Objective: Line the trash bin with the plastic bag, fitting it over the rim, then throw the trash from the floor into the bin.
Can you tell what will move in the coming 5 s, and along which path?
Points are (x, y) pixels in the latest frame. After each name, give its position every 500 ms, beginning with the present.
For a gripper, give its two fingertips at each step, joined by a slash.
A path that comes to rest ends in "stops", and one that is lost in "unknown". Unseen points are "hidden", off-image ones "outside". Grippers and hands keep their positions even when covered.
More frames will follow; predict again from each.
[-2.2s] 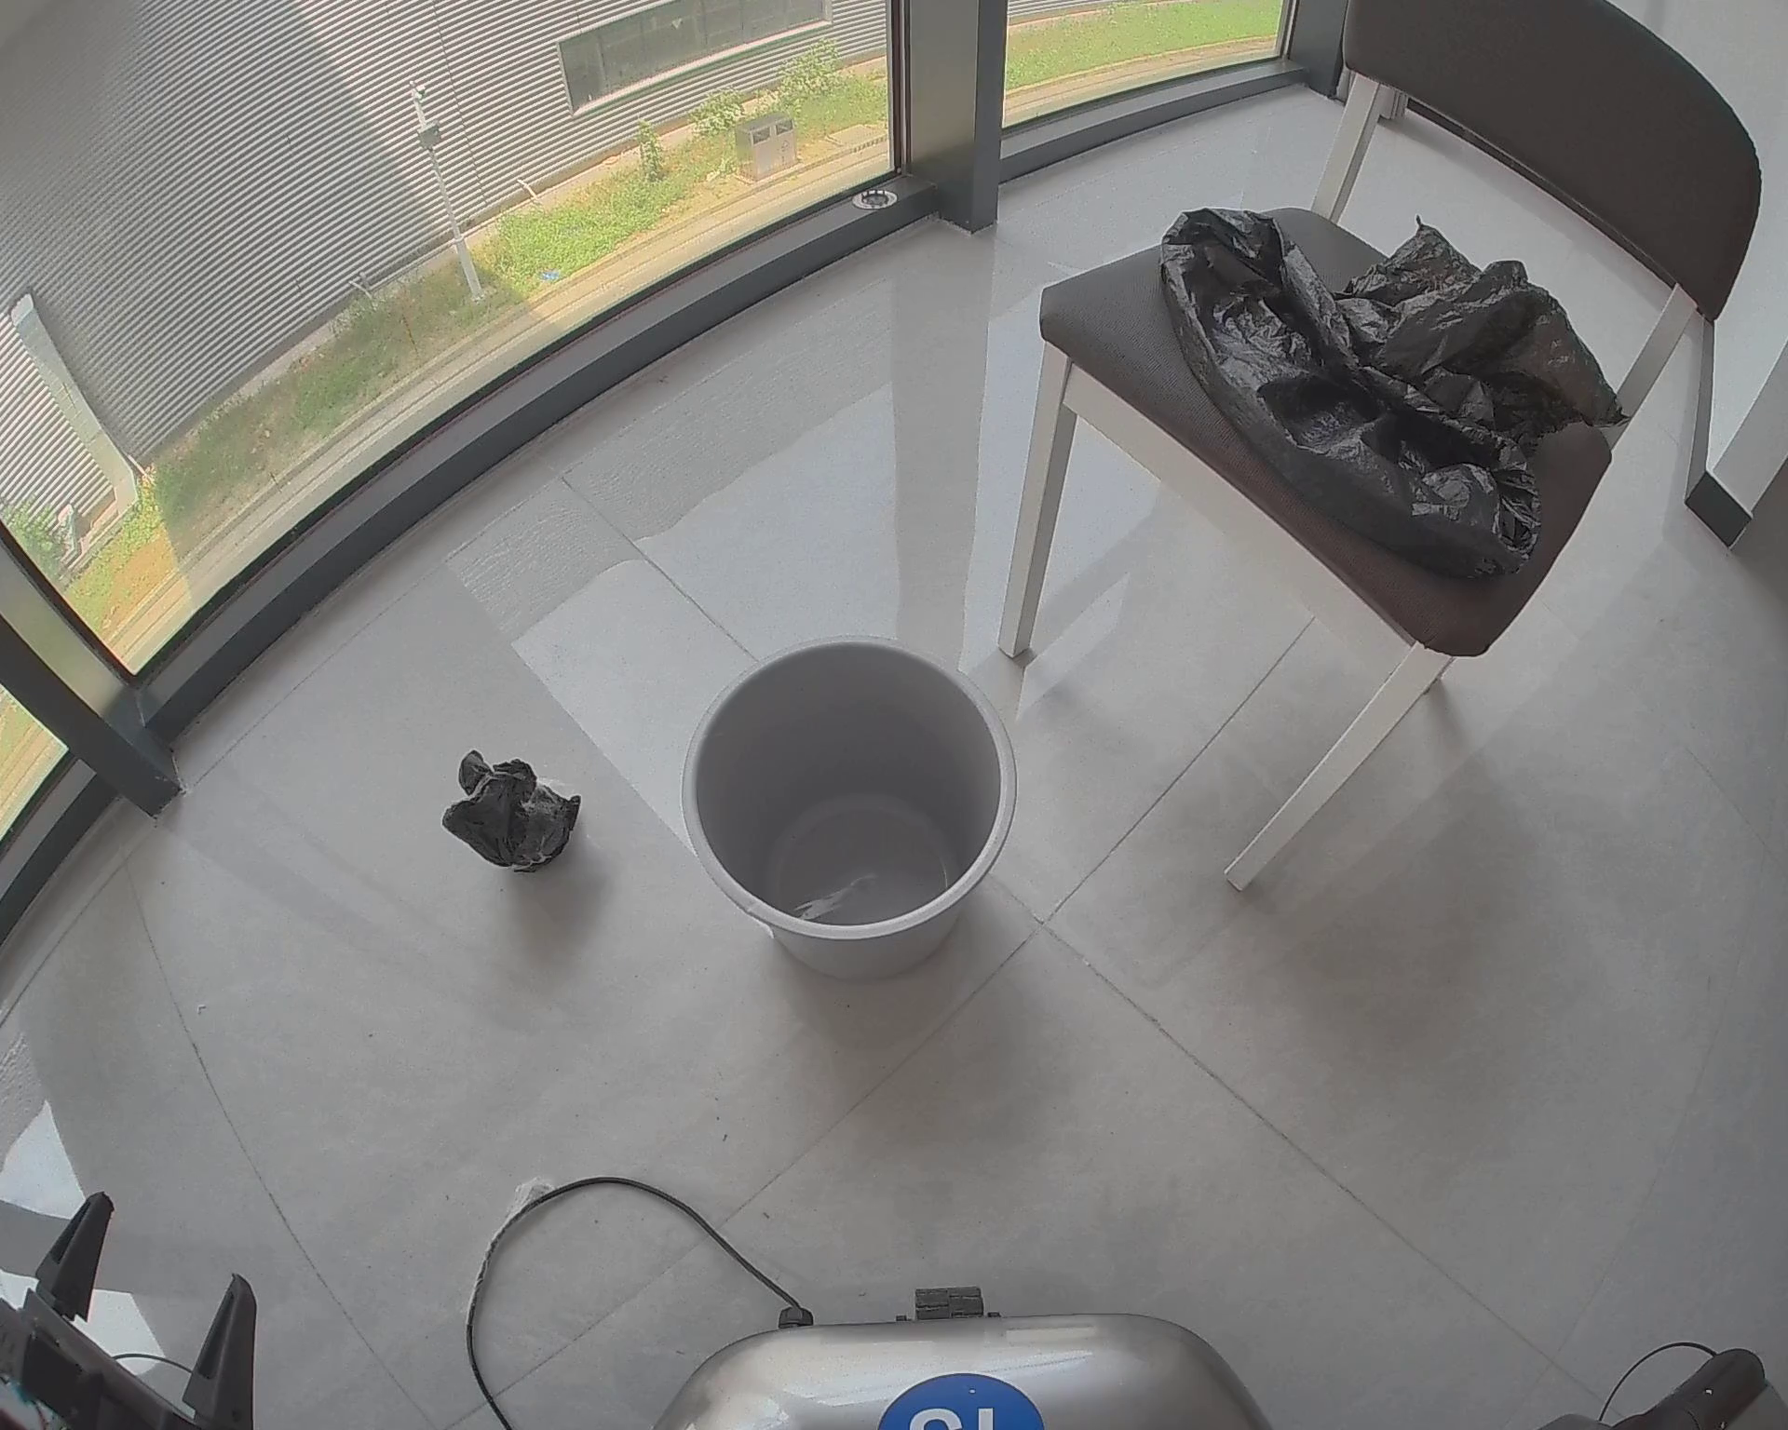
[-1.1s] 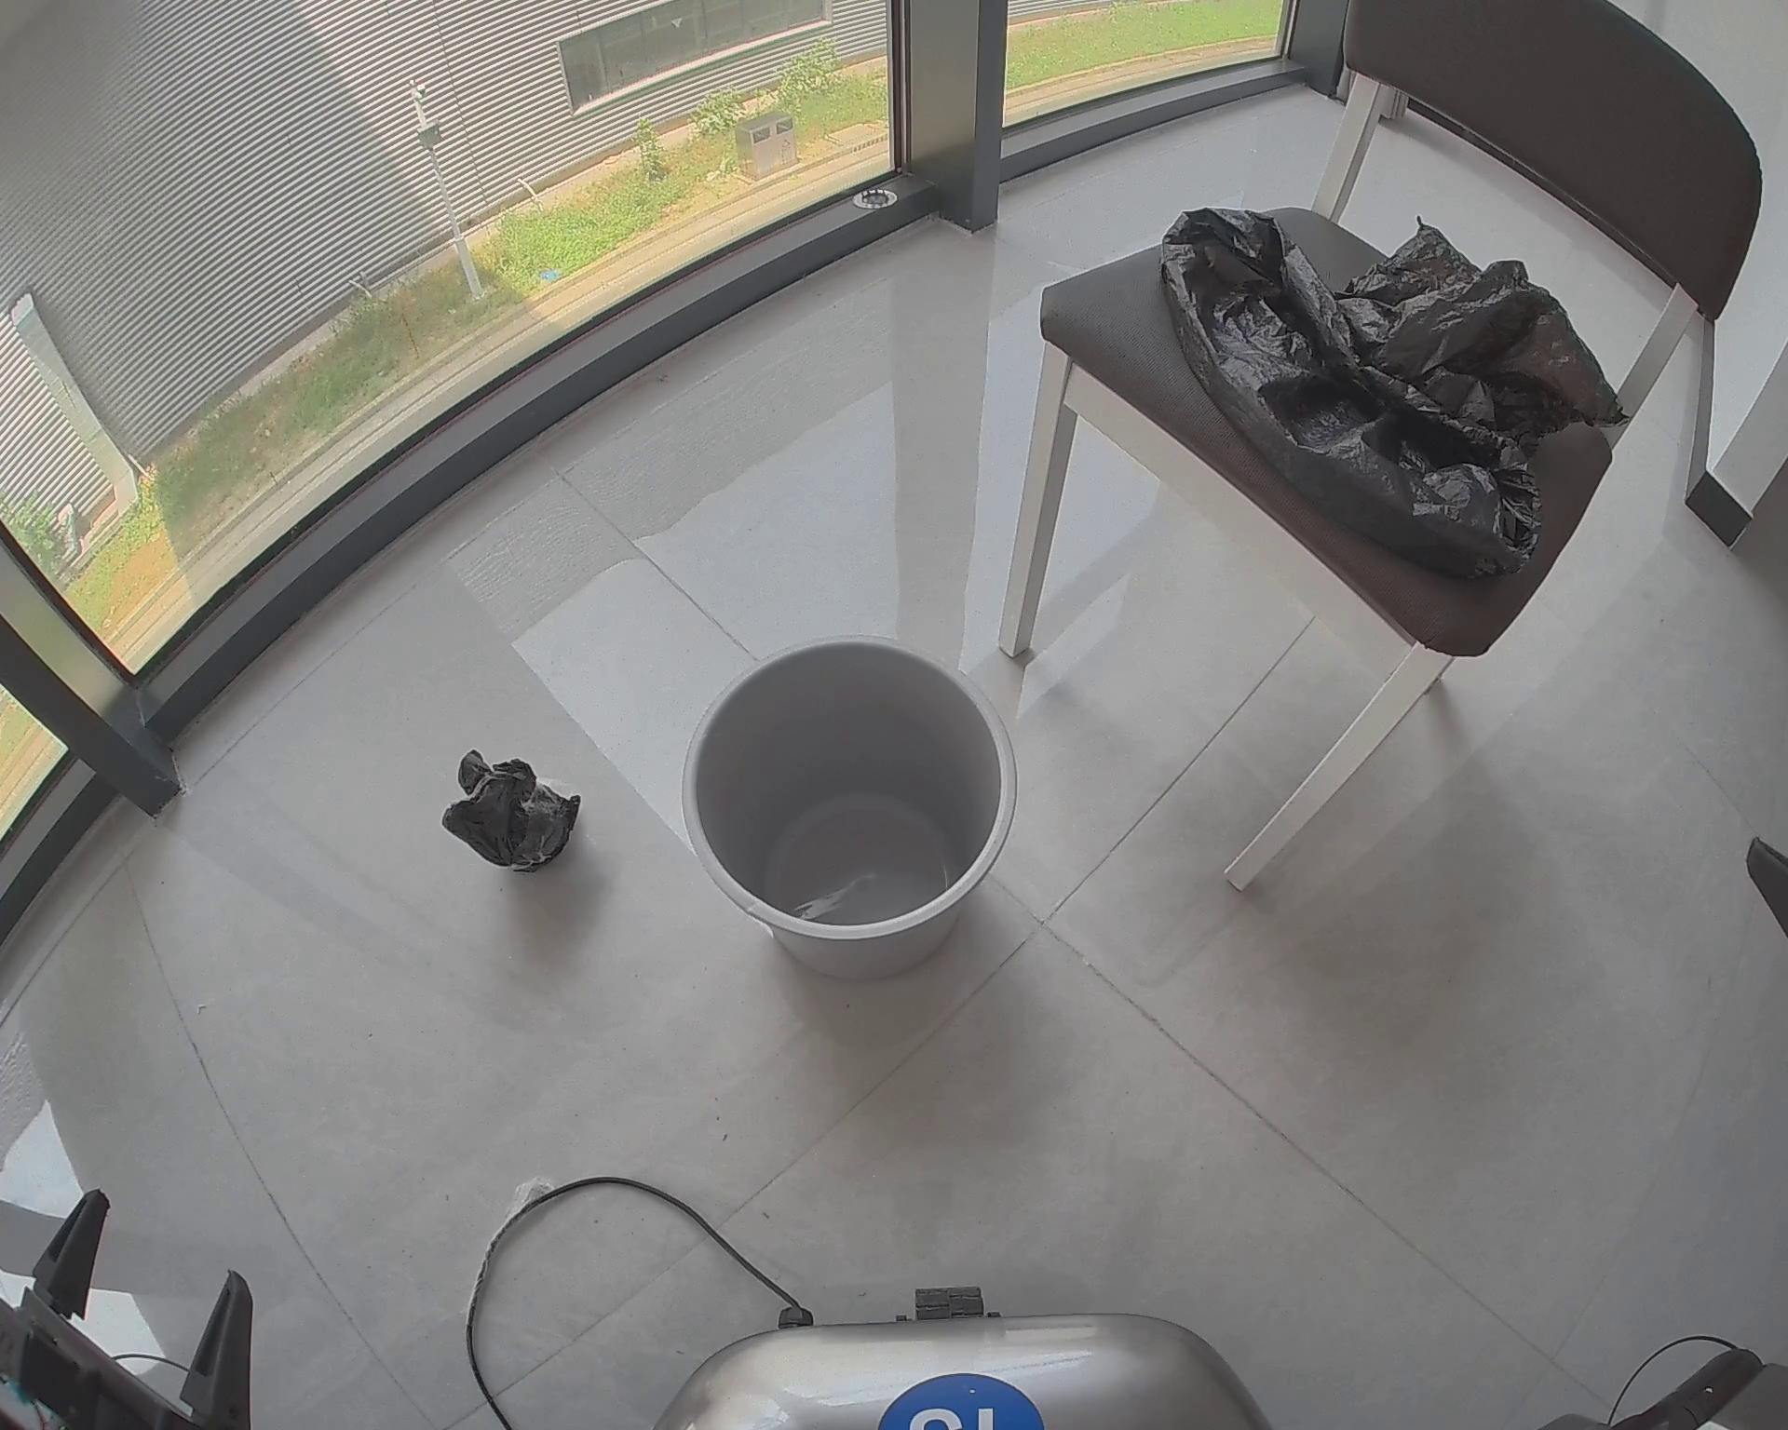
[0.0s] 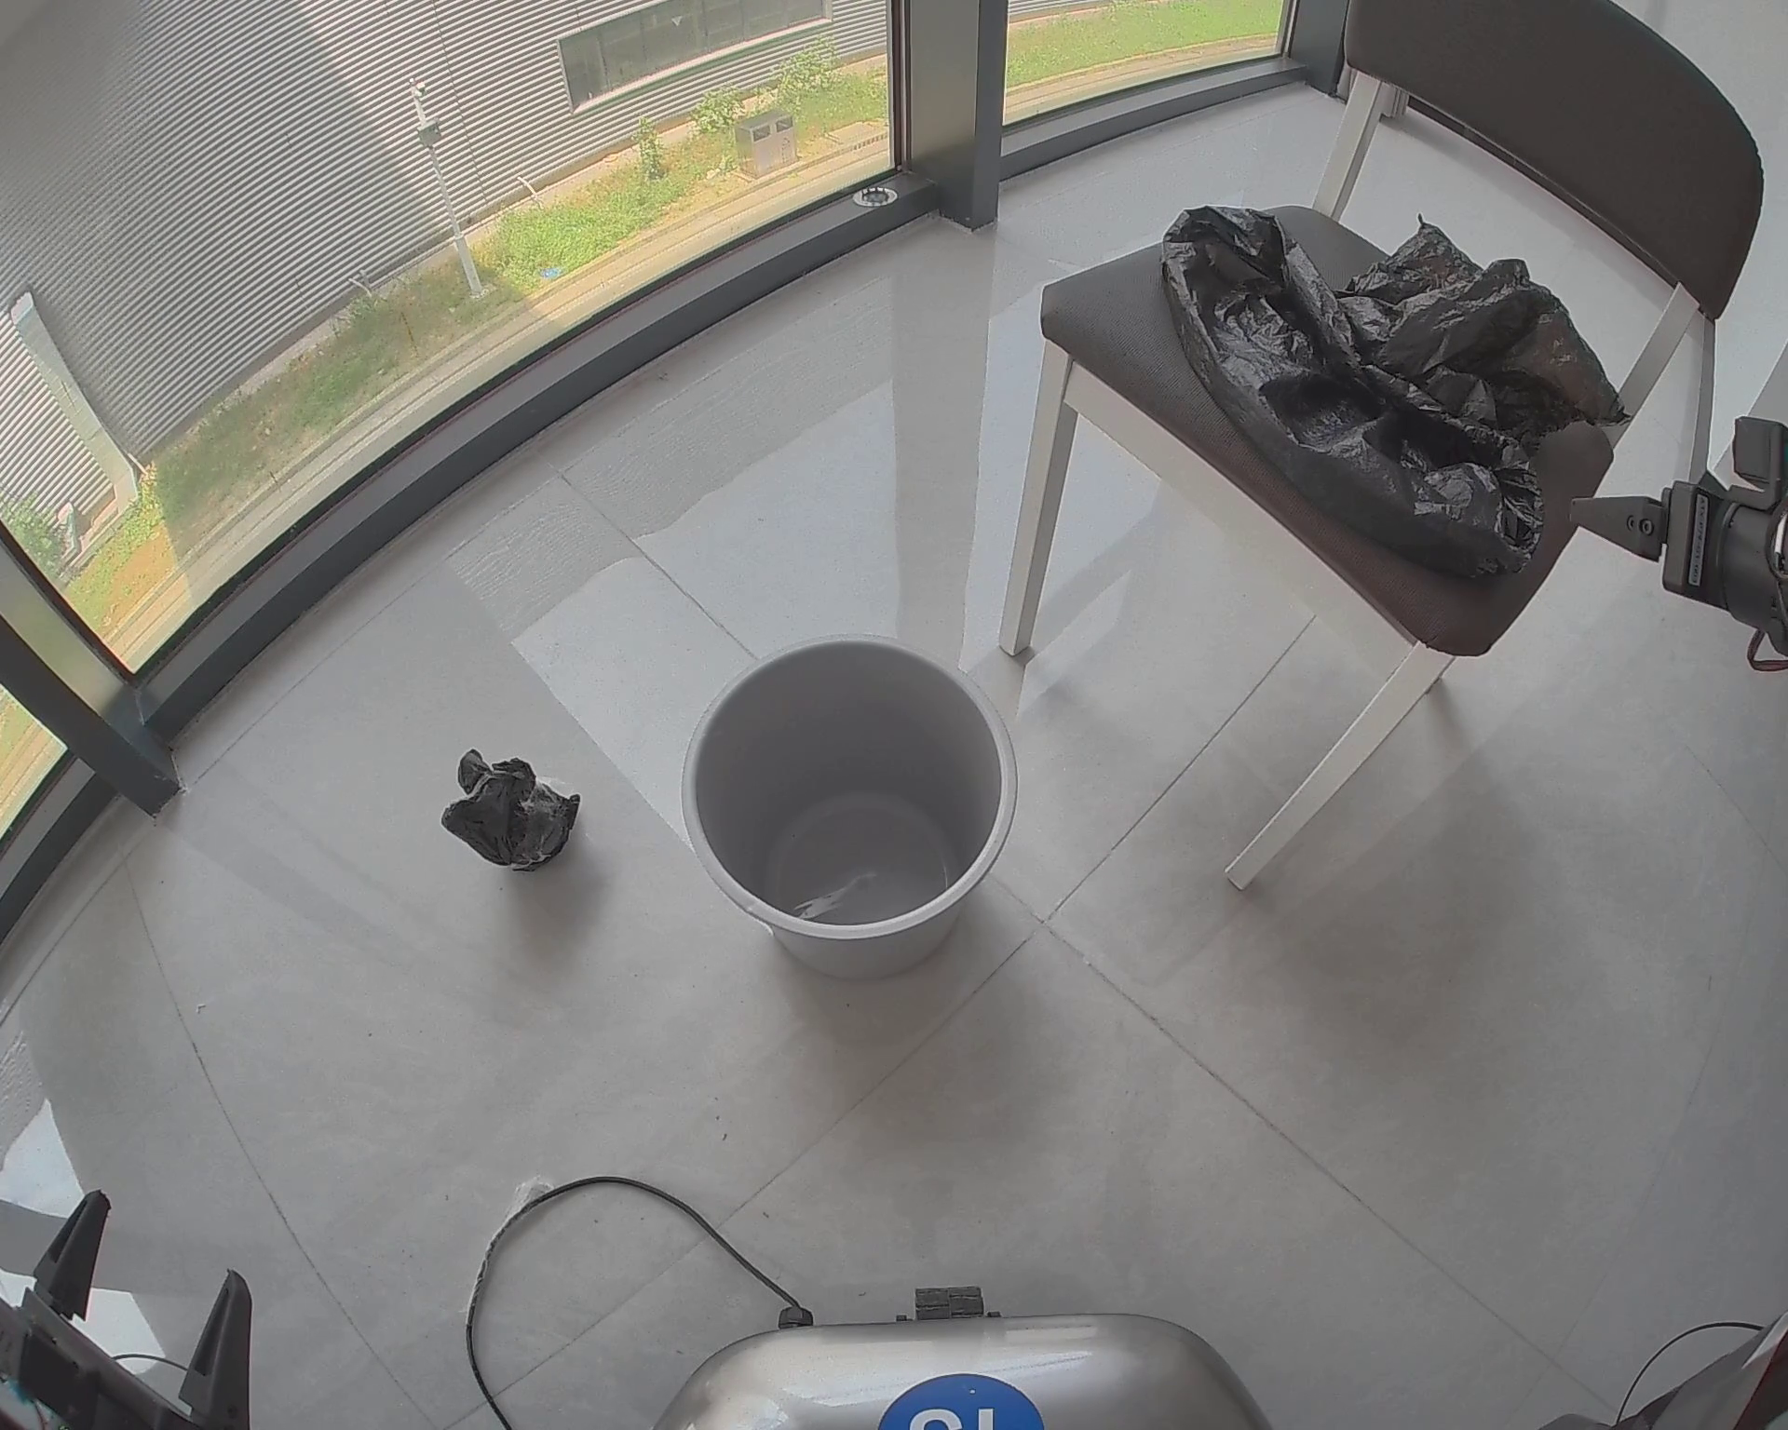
black plastic bag: (1389, 383) (1389, 383) (1389, 383) (1390, 383) (1391, 383) (1401, 407) (1395, 431) (1378, 451) (1394, 663) (1419, 922) (1396, 714)
robot's left gripper: (106, 1201)/(240, 1283) (103, 1200)/(237, 1281) (102, 1199)/(235, 1279) (102, 1200)/(235, 1279) (101, 1199)/(234, 1278) (109, 1202)/(245, 1288) (24, 1075)/(116, 1125) (49, 694)/(149, 716) (306, 504)/(462, 511) (560, 617)/(757, 583) (691, 734)/(906, 722)
robot's right gripper: (1580, 509)/(1673, 544) (1528, 483)/(1617, 522) (1508, 494)/(1600, 514) (1478, 478)/(1570, 493) (1512, 511)/(1517, 511) (1498, 550)/(1502, 550) (1476, 561)/(1481, 561) (1451, 546)/(1456, 545) (1521, 723)/(1523, 716) (1640, 757)/(1640, 747) (1576, 490)/(1577, 485)

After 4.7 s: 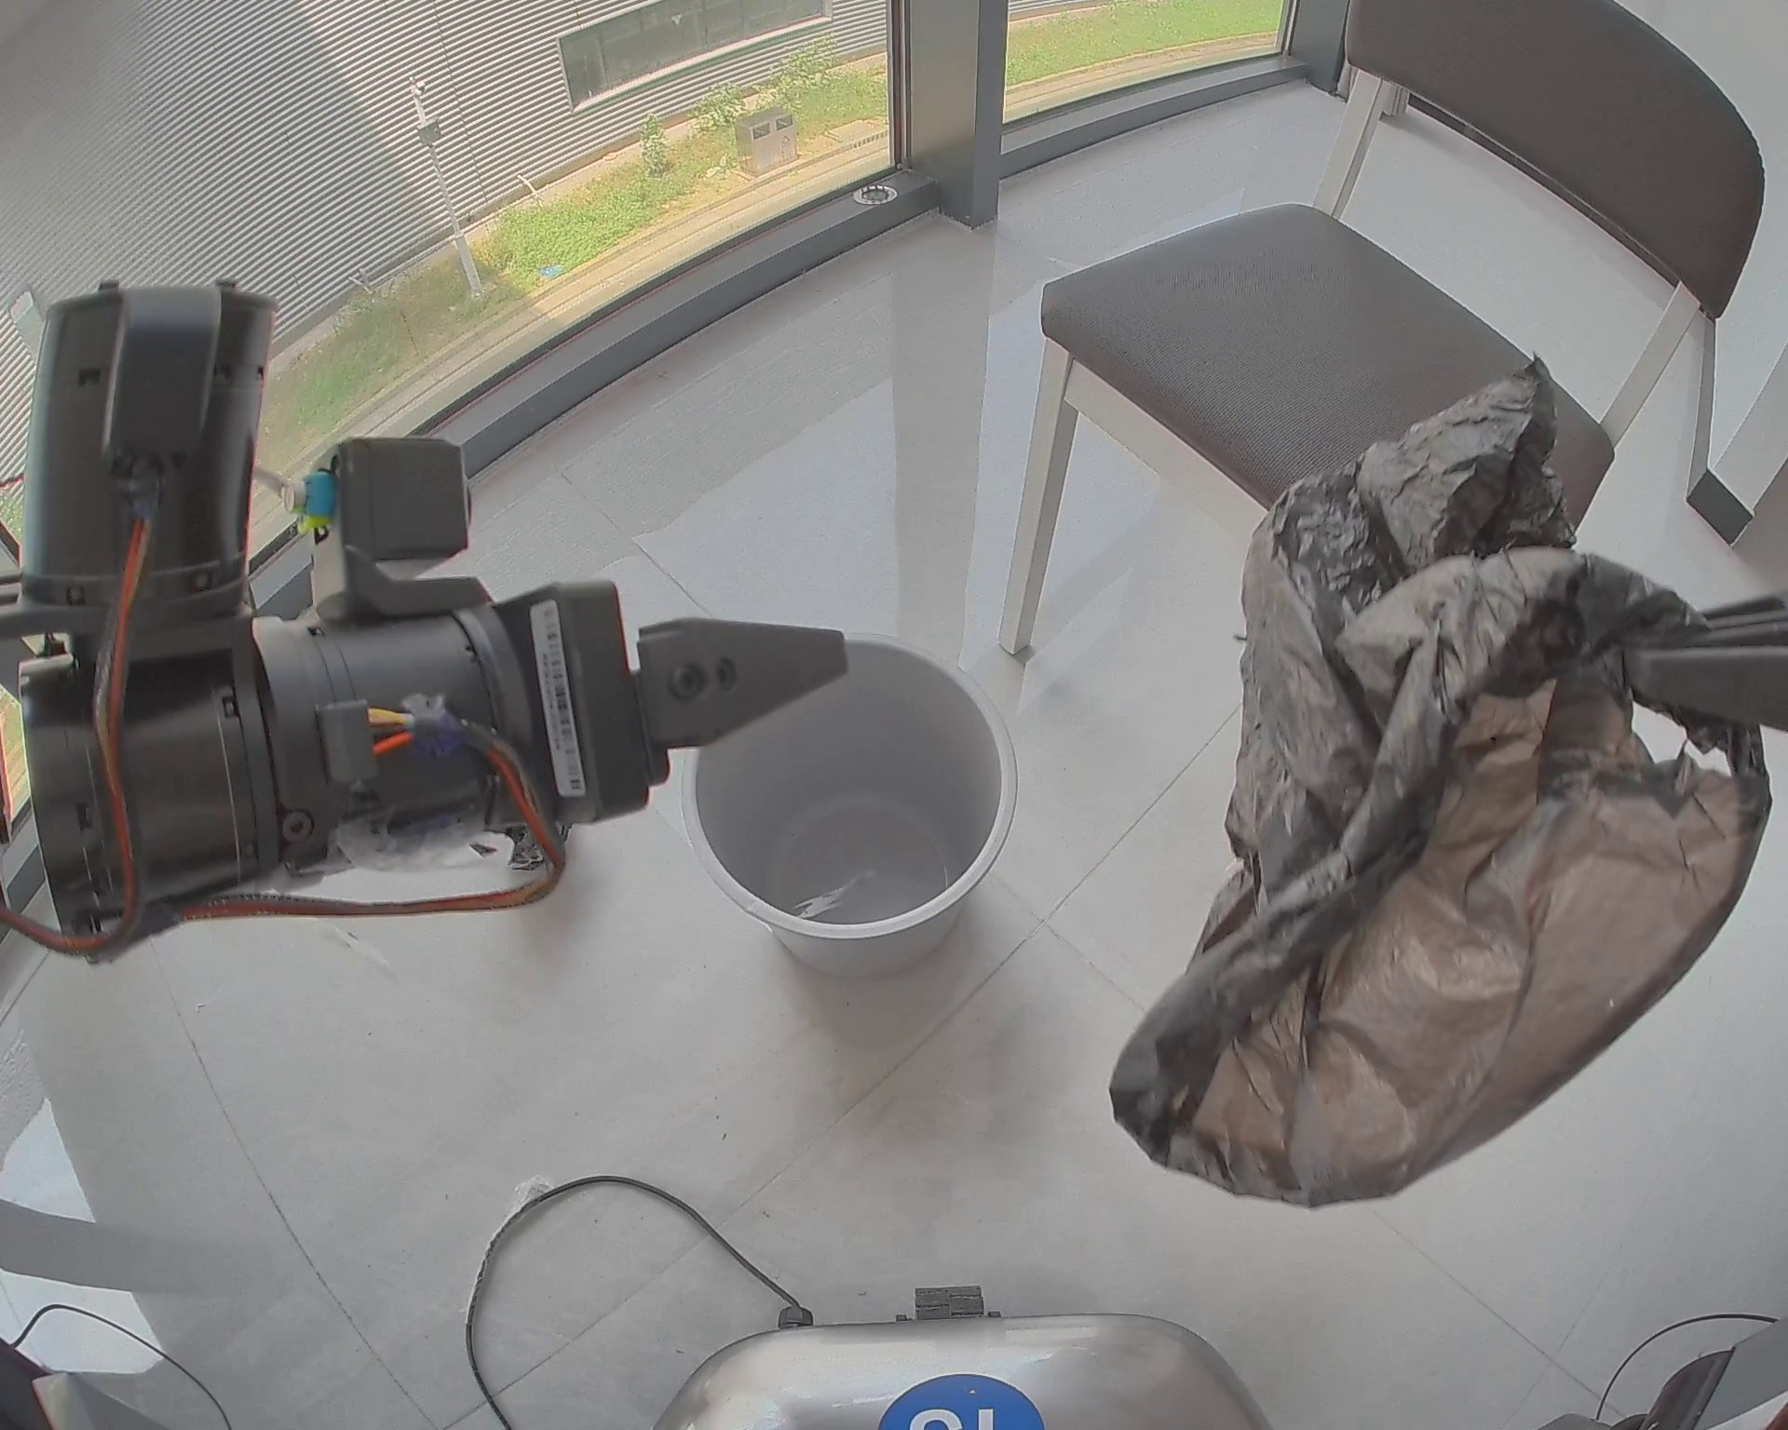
black plastic bag: (1428, 813) (1375, 648) (1372, 533) (1365, 521) (1358, 508) (1363, 486) (1335, 464) (1240, 598) (1124, 648) (1008, 698) (891, 748)
robot's left gripper: (630, 690)/(839, 662) (730, 769)/(943, 768) (875, 875)/(1084, 879) (959, 885)/(1144, 887) (976, 841)/(1144, 831) (941, 793)/(1099, 773) (1030, 755)/(1038, 754) (969, 747)/(976, 747) (784, 822)/(791, 822) (714, 798)/(721, 797) (743, 759)/(750, 758)
robot's right gripper: (1636, 650)/(1635, 641) (1542, 418)/(1543, 414) (1513, 253)/(1515, 252) (1498, 202)/(1500, 202) (1486, 197)/(1487, 197) (1508, 160)/(1509, 162) (1507, 158)/(1508, 160) (1456, 382)/(1459, 380) (1226, 561)/(1232, 558) (1022, 596)/(1028, 594) (1047, 631)/(1053, 629)

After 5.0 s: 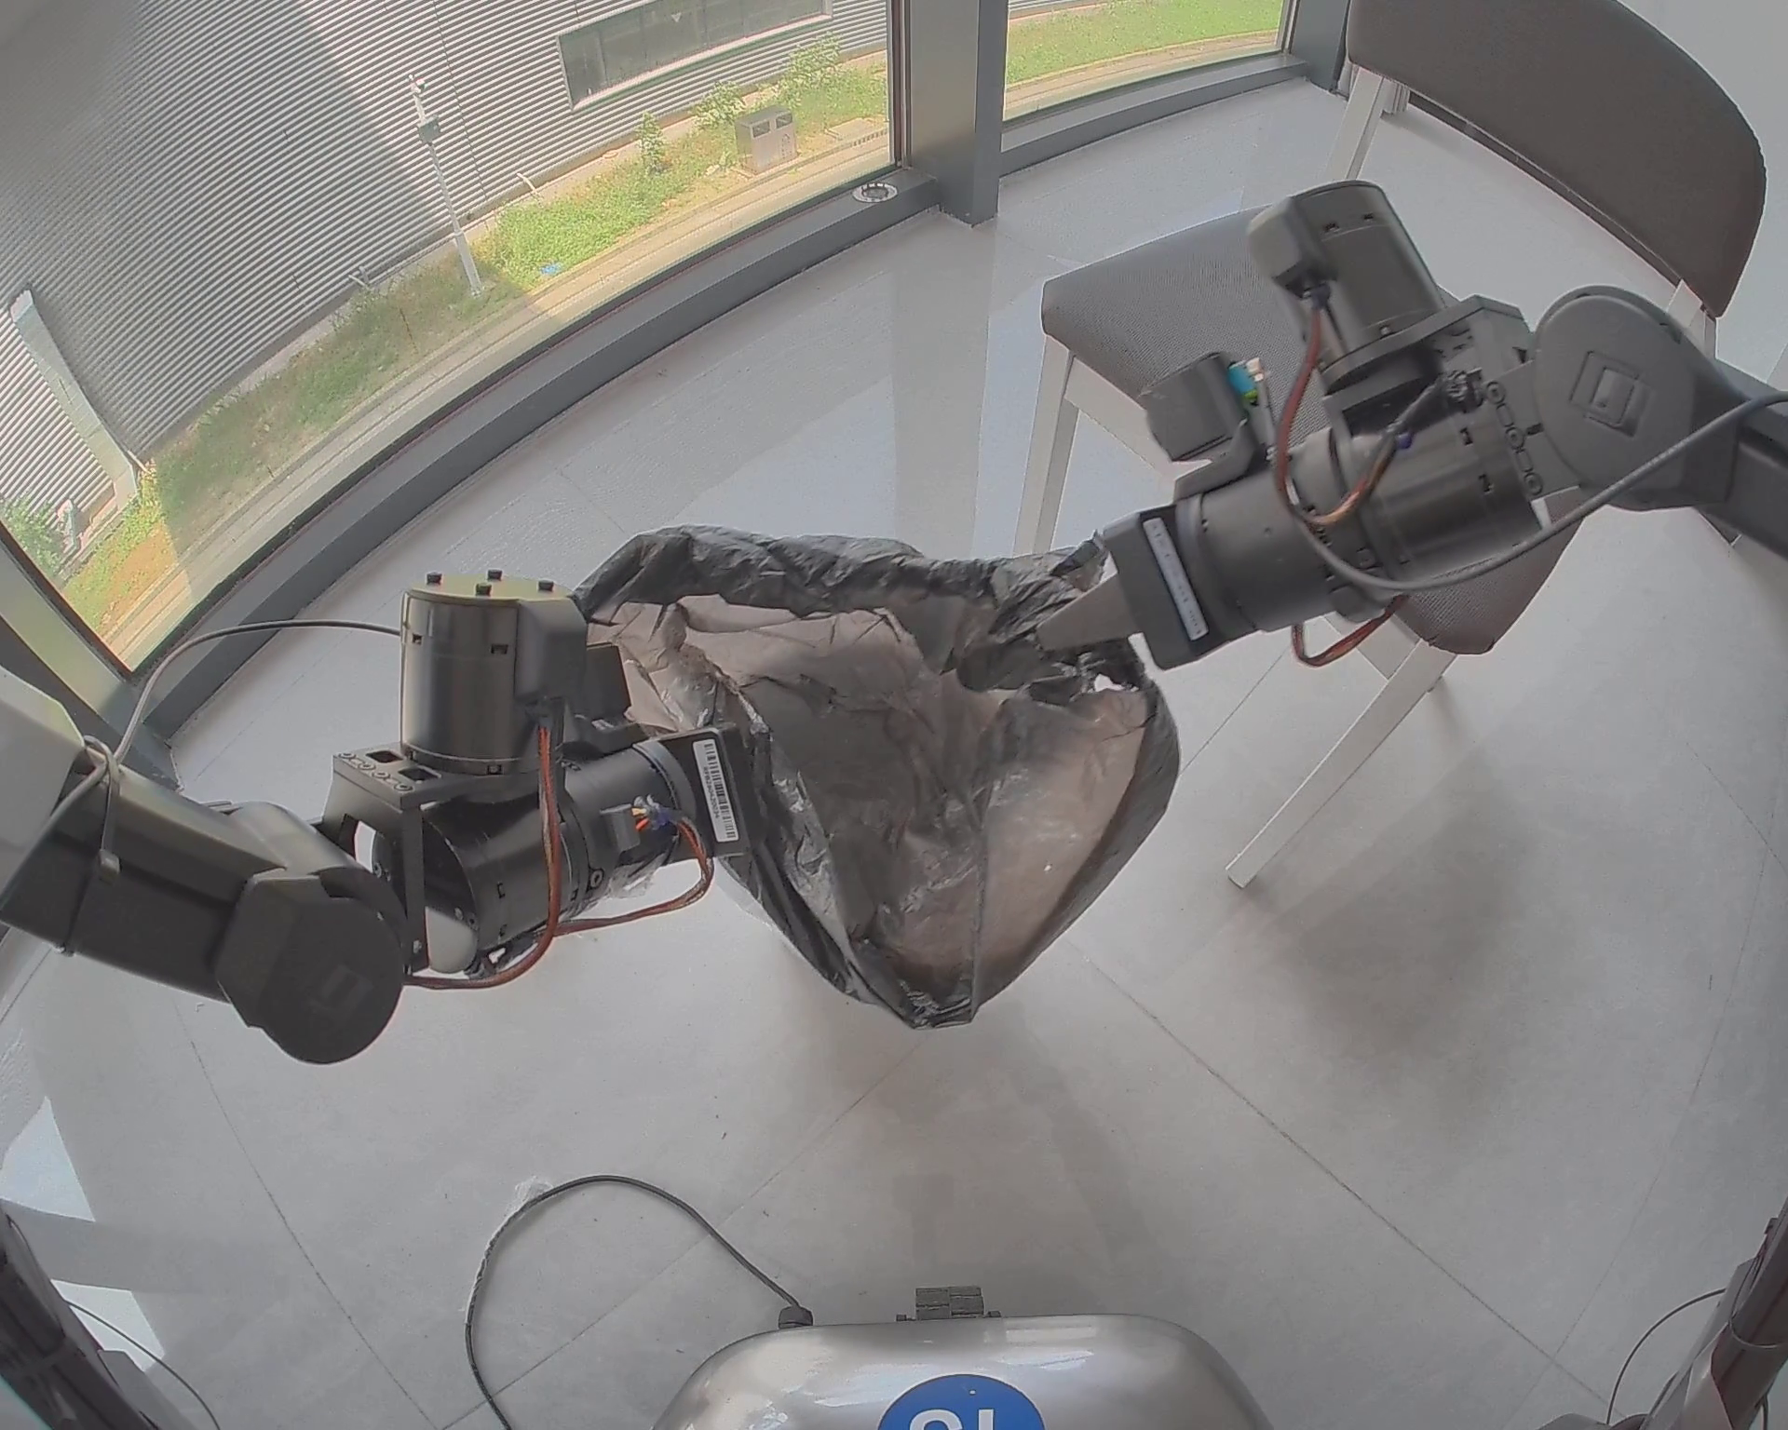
black plastic bag: (891, 748) (916, 743) (832, 860) (863, 910) (939, 909) (982, 867) (891, 684) (809, 629) (756, 724) (734, 743) (719, 760)
robot's left gripper: (743, 759)/(750, 758) (749, 785)/(756, 784) (699, 810)/(705, 809) (670, 731)/(676, 730) (657, 731)/(663, 729) (656, 707)/(662, 705) (656, 685)/(662, 683) (658, 686)/(664, 685) (601, 716)/(607, 715) (588, 694)/(595, 692) (611, 668)/(617, 667)
robot's right gripper: (1047, 631)/(1053, 629) (1064, 611)/(1070, 609) (949, 950)/(955, 948) (996, 1176)/(1001, 1174) (1147, 1148)/(1152, 1144) (1336, 935)/(1339, 930) (1166, 530)/(1171, 527) (970, 500)/(976, 499) (868, 647)/(875, 645) (828, 661)/(833, 659) (814, 682)/(820, 681)

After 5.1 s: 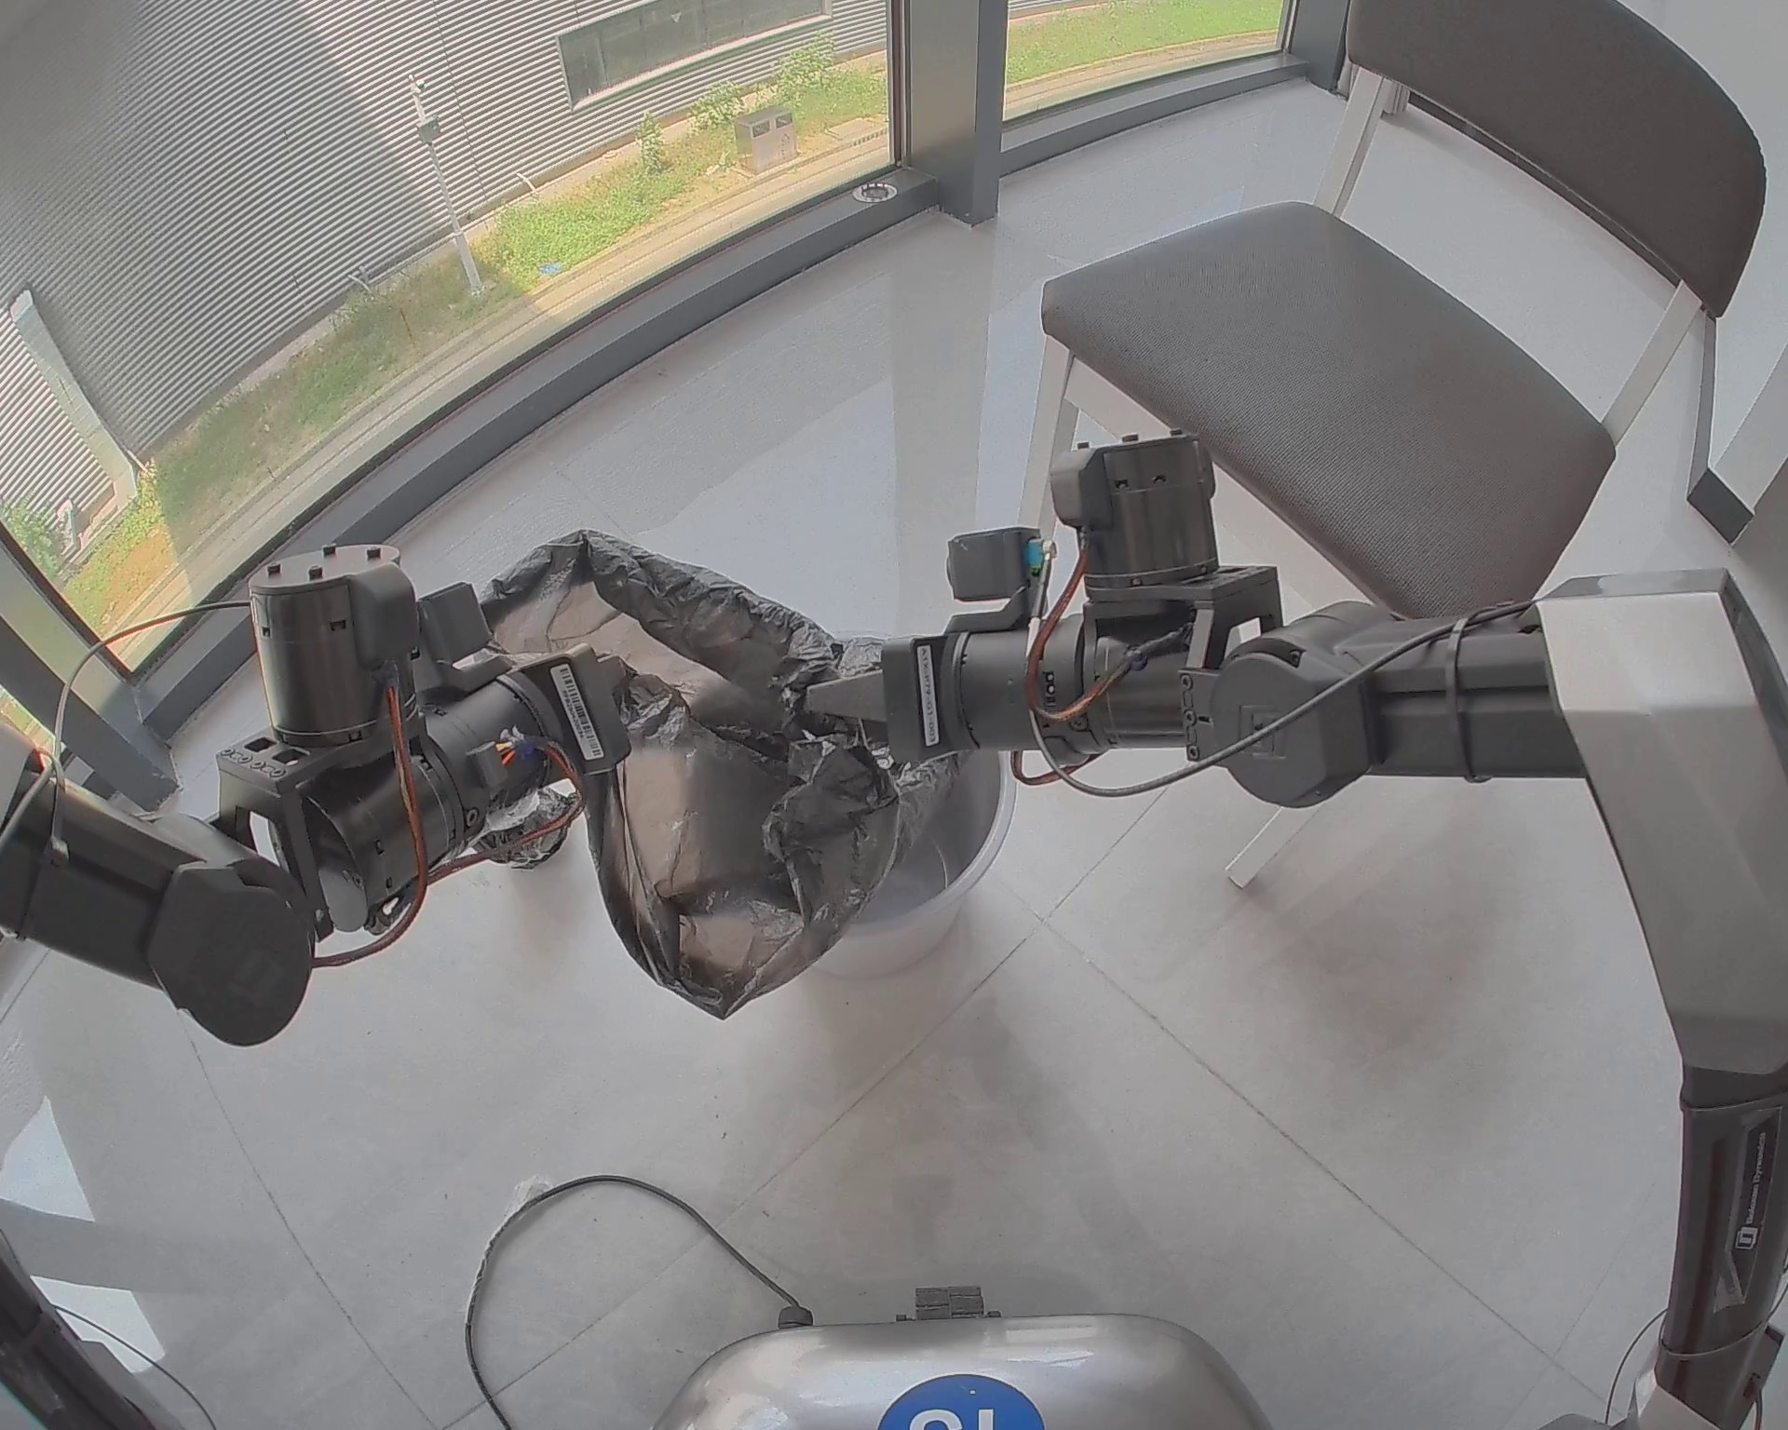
black plastic bag: (718, 762) (718, 771) (710, 771) (737, 765) (774, 774) (804, 764) (830, 755) (858, 746) (852, 737) (830, 735) (835, 735)
robot's left gripper: (614, 665)/(621, 663) (625, 658)/(632, 657) (631, 647)/(638, 646) (659, 635)/(666, 633) (696, 662)/(702, 660) (707, 659)/(714, 657) (715, 678)/(722, 676) (718, 692)/(724, 690) (659, 723)/(665, 722) (625, 726)/(631, 726) (634, 737)/(640, 737)
robot's right gripper: (810, 697)/(816, 696) (793, 727)/(798, 727) (769, 756)/(775, 755) (831, 717)/(836, 717) (830, 740)/(834, 740) (918, 706)/(923, 706) (966, 671)/(971, 672) (1032, 655)/(1036, 656) (1060, 654)/(1065, 654) stops

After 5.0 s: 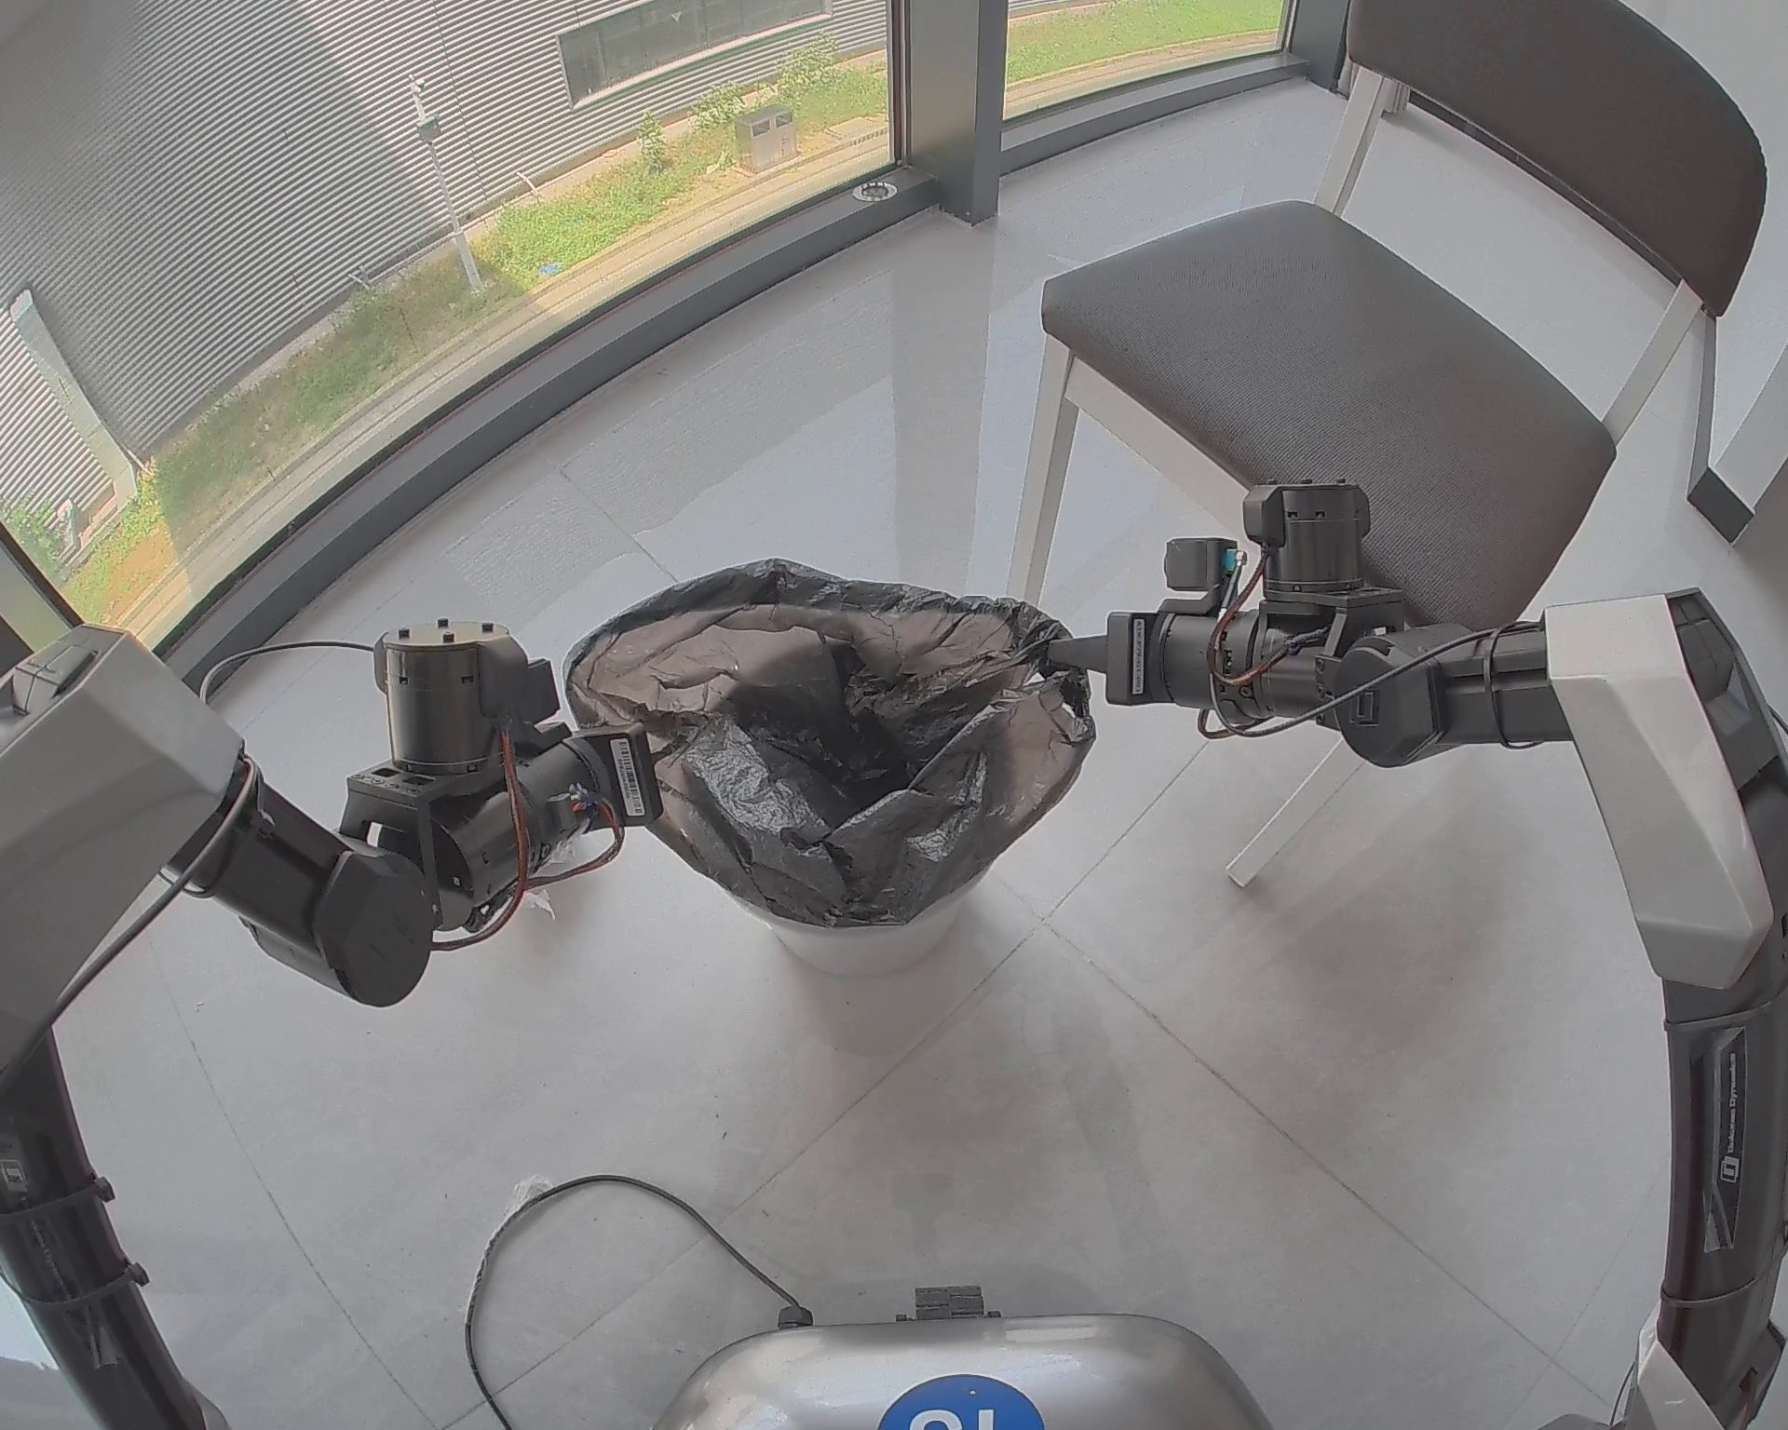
black plastic bag: (835, 735) (832, 771) (846, 771) (860, 771) (861, 780) (858, 790) (863, 776) (866, 771) (858, 799) stops
robot's left gripper: (634, 737)/(640, 737) (645, 787)/(651, 787) (612, 790)/(693, 789) (568, 761)/(697, 755) (552, 760)/(684, 753) (539, 756)/(673, 748) (541, 756)/(674, 748) (541, 764)/(674, 756) (541, 769)/(674, 761) stops
robot's right gripper: (1050, 650)/(1055, 650) (1025, 671)/(1030, 671) (1038, 673)/(1042, 673) (1046, 659)/(1050, 659) (1041, 601)/(1045, 601) (1029, 677)/(1033, 677) (1038, 642)/(1042, 642) (1025, 611)/(1029, 611) (1011, 695)/(1015, 694) (1009, 696)/(1013, 696) (1019, 642)/(1023, 641)

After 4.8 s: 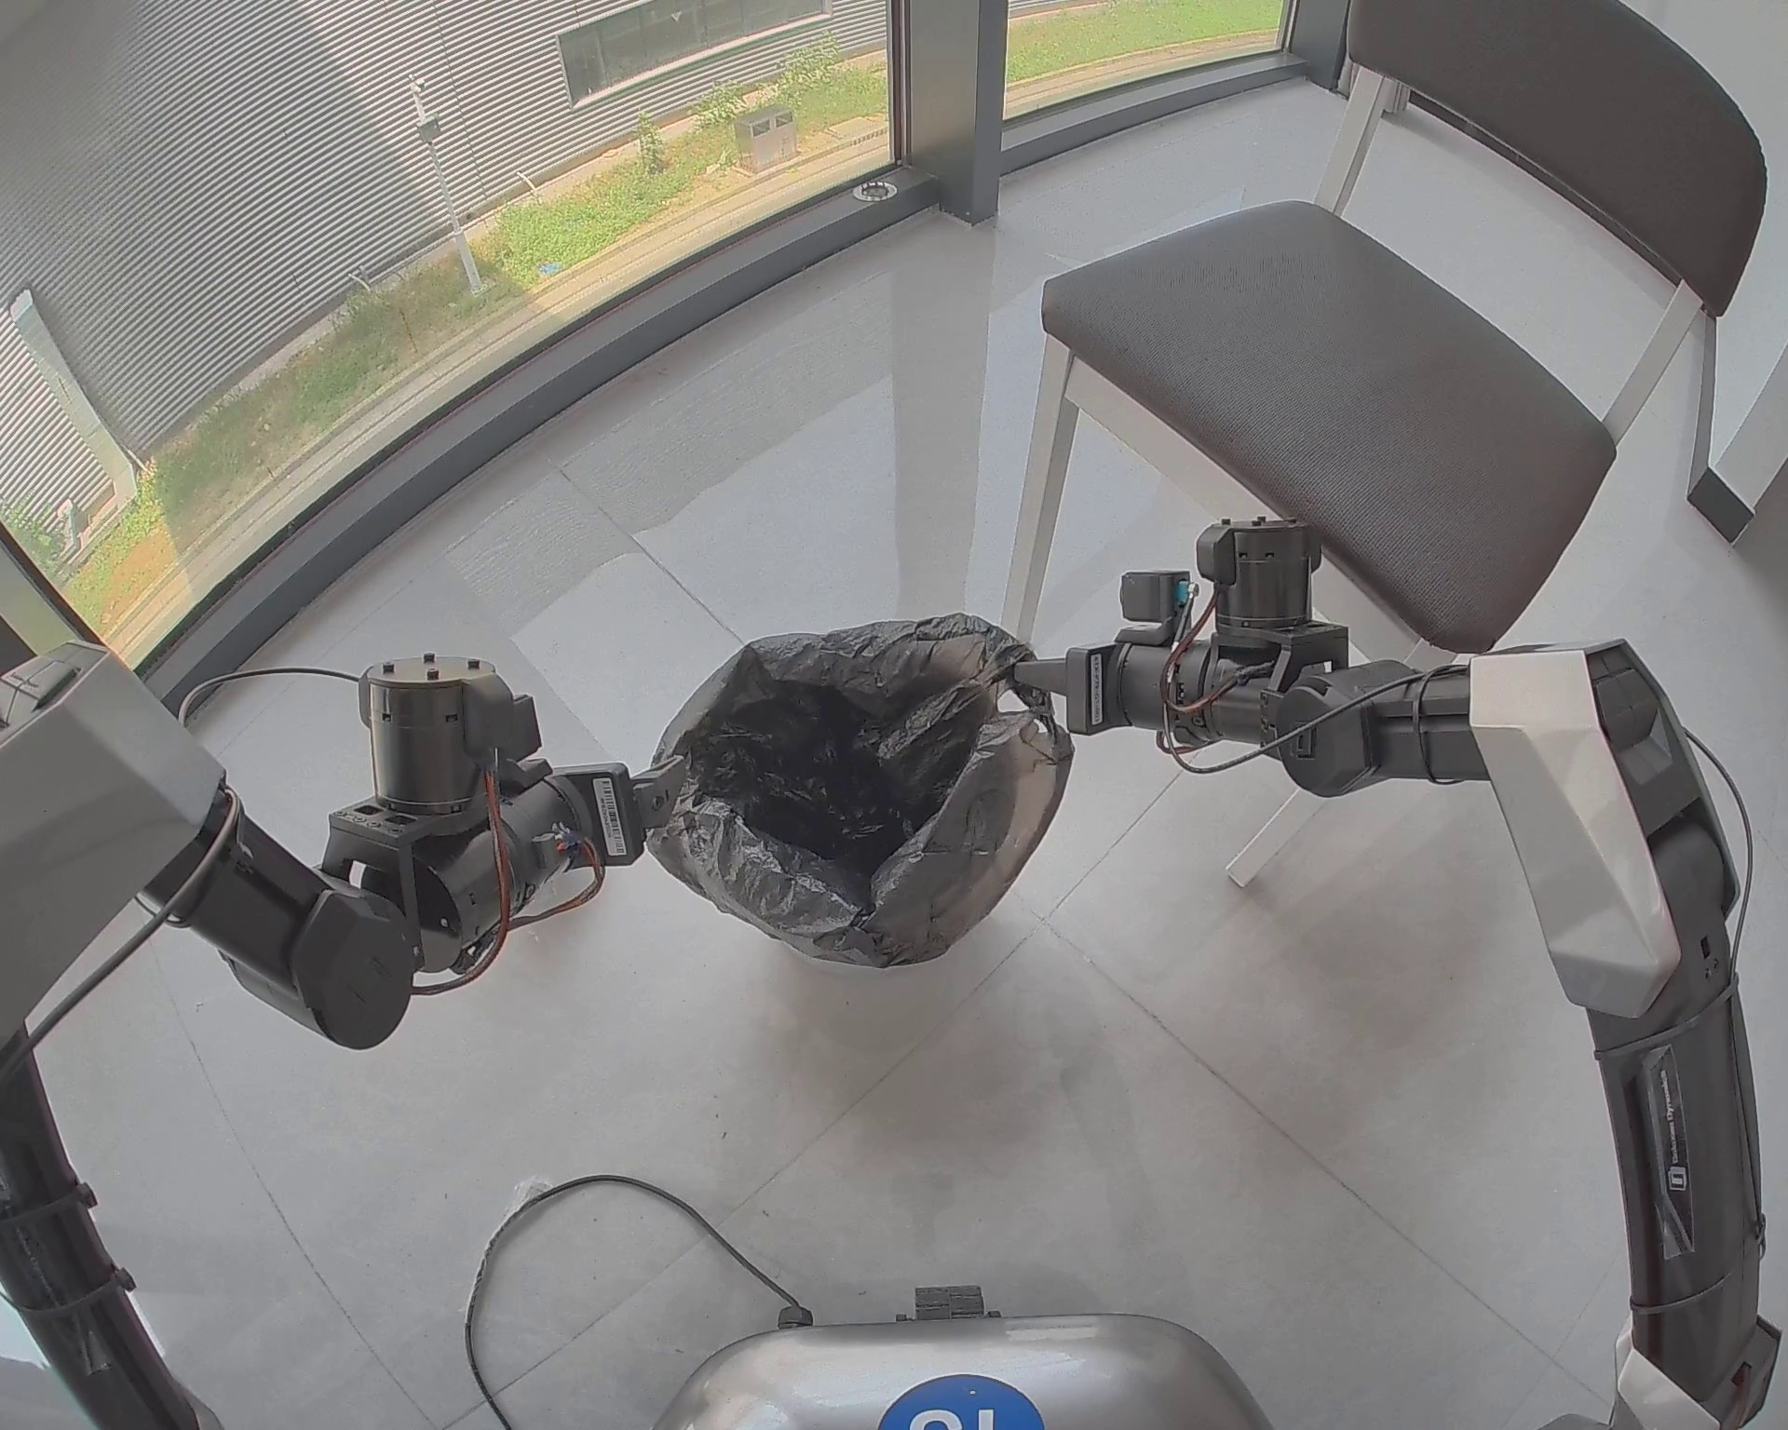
black plastic bag: (861, 790) (861, 786) (854, 800) (852, 804) (852, 804) (852, 790) (851, 743) (861, 669) (871, 662) (875, 698) (877, 807)
robot's left gripper: (548, 776)/(681, 768) (545, 783)/(679, 775) (551, 782)/(686, 775) (572, 747)/(712, 757) (584, 754)/(729, 781) (598, 736)/(754, 771) (608, 701)/(775, 722) (601, 698)/(766, 721) (596, 647)/(757, 664) (601, 600)/(766, 606) (589, 583)/(755, 598)
robot's right gripper: (1017, 669)/(1021, 668) (1024, 632)/(1029, 631) (1000, 627)/(1088, 607) (1034, 625)/(1124, 598) (1094, 721)/(1187, 690) (1107, 744)/(1202, 706) (1115, 747)/(1210, 709) (1098, 738)/(1196, 704) (1107, 722)/(1204, 688) (1101, 712)/(1199, 678) (1100, 697)/(1198, 663)

